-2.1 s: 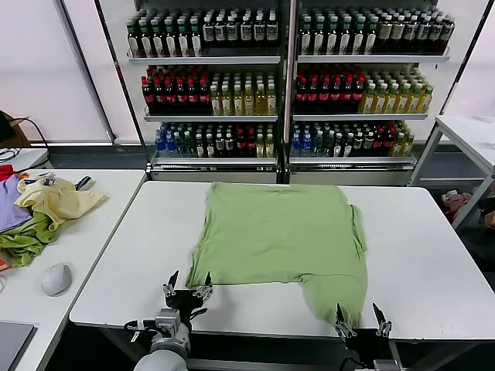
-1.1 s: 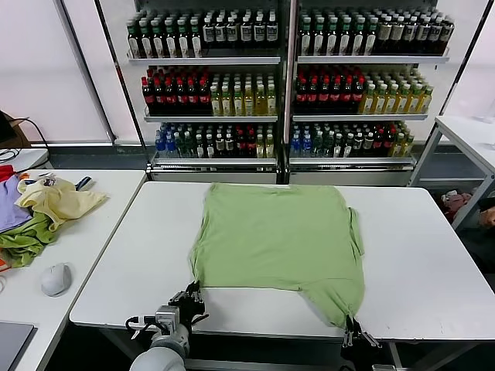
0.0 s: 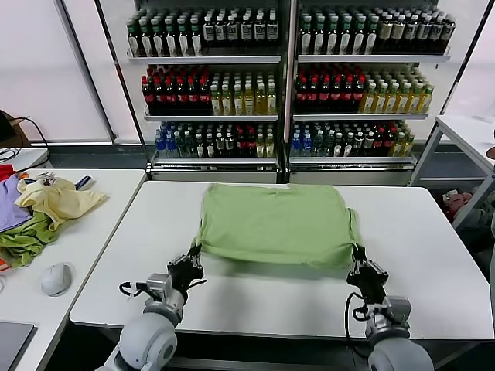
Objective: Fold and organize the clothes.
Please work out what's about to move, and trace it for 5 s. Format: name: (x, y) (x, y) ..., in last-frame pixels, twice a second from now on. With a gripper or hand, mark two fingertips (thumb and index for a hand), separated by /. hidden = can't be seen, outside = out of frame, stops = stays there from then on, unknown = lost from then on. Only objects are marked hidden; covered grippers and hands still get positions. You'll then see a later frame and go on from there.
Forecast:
light green polo shirt: (278, 226) (278, 223) (278, 221) (278, 221) (278, 221) (278, 221) (282, 230) (285, 254) (282, 258) (279, 263) (276, 268)
human hand: (488, 155)/(492, 148) (480, 154)/(489, 148) (483, 153)/(490, 148) (478, 160)/(487, 154) (473, 167)/(484, 160) (480, 169)/(490, 163) outside outside outside outside (459, 146)/(473, 138)
robot's left gripper: (199, 242)/(200, 242) (204, 229)/(206, 229) (200, 228)/(208, 229) (188, 233)/(211, 237) (186, 237)/(211, 241) (198, 241)/(208, 243) (202, 248)/(204, 249) (197, 276)/(199, 276) (178, 287)/(191, 289) (166, 258)/(196, 262) (179, 227)/(206, 229)
robot's right gripper: (354, 239)/(351, 239) (346, 222)/(344, 222) (341, 219)/(335, 220) (358, 229)/(335, 230) (361, 246)/(334, 247) (352, 254)/(343, 254) (353, 263)/(350, 263) (366, 285)/(362, 285) (376, 285)/(358, 286) (374, 249)/(341, 251) (349, 214)/(321, 217)

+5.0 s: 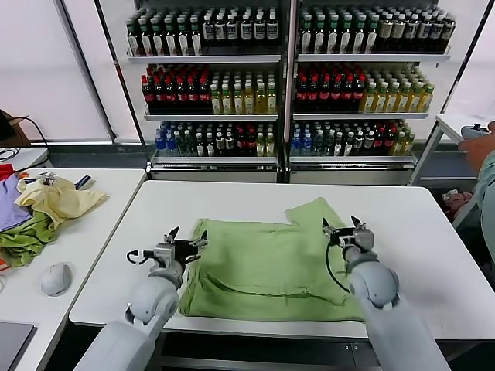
light green polo shirt: (276, 268) (276, 268) (276, 268) (276, 267) (276, 266) (276, 269) (276, 277) (275, 280) (275, 280) (260, 278) (224, 273)
human hand: (459, 146)/(473, 138) (457, 153)/(472, 143) (462, 158)/(474, 148) (473, 156)/(482, 148) (484, 154)/(489, 148) (490, 157)/(493, 151) (486, 165)/(493, 160) (487, 175)/(492, 169) (483, 188)/(489, 181) (484, 187)/(490, 180) (488, 163)/(492, 156)
robot's left gripper: (179, 227)/(206, 229) (185, 223)/(210, 225) (192, 226)/(210, 228) (200, 227)/(203, 227) (197, 220)/(198, 220) (198, 228)/(199, 228) (198, 248)/(200, 248) (185, 254)/(201, 258) (173, 265)/(202, 266) (183, 276)/(196, 275) (166, 268)/(168, 268)
robot's right gripper: (349, 214)/(321, 217) (345, 202)/(320, 204) (337, 211)/(319, 212) (328, 214)/(324, 215) (329, 204)/(327, 204) (339, 206)/(337, 206) (352, 234)/(349, 233) (359, 247)/(342, 247) (371, 256)/(340, 256) (372, 258)/(340, 258) (370, 251)/(338, 252)

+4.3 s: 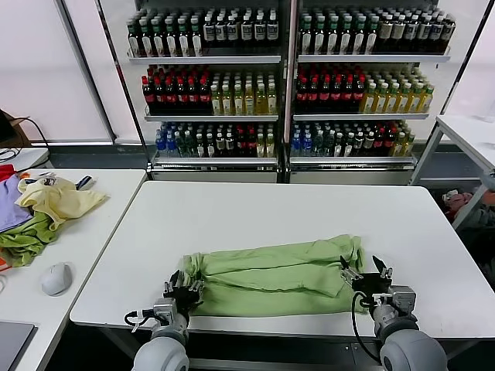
light green polo shirt: (275, 280) (238, 275) (202, 271) (201, 269) (218, 269) (224, 271) (227, 272) (227, 272) (227, 272) (221, 268) (207, 258)
human hand: (483, 197)/(489, 190) (486, 173)/(491, 166) (490, 149)/(493, 141) outside outside outside (471, 177)/(481, 169) (474, 174)/(484, 167) (467, 170)/(478, 163) (453, 169)/(466, 159) outside
robot's left gripper: (179, 274)/(199, 273) (181, 273)/(184, 273) (119, 248)/(122, 247) (146, 222)/(148, 221) (216, 226)/(218, 225) (248, 235)/(259, 232) (209, 244)/(233, 239) (177, 261)/(205, 257) (185, 268)/(200, 265) (183, 259)/(185, 258) (133, 228)/(134, 227)
robot's right gripper: (372, 258)/(340, 258) (371, 254)/(339, 255) (370, 248)/(338, 248) (369, 247)/(337, 247) (370, 245)/(338, 245) (370, 243)/(339, 243) (367, 241)/(336, 241) (369, 241)/(337, 241) (369, 237)/(338, 237) stops

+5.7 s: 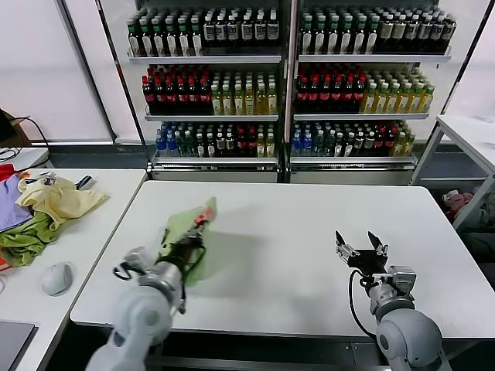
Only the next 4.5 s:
light green polo shirt: (186, 243) (233, 251) (253, 259) (253, 259) (261, 252) (269, 246) (277, 240) stops
robot's left gripper: (202, 222)/(204, 222) (262, 232)/(270, 232) (260, 240)/(284, 239) (200, 241)/(229, 239) (181, 251)/(211, 248) (177, 254)/(208, 253) (178, 252)/(210, 251) (181, 248)/(213, 249) stops
robot's right gripper: (368, 234)/(336, 234) (369, 230)/(337, 229) (355, 229)/(324, 229) (320, 243)/(291, 244) (297, 248)/(275, 249) (298, 237)/(291, 238) (320, 219)/(307, 221) (346, 224)/(316, 227) (362, 239)/(328, 241) (371, 242)/(335, 243)

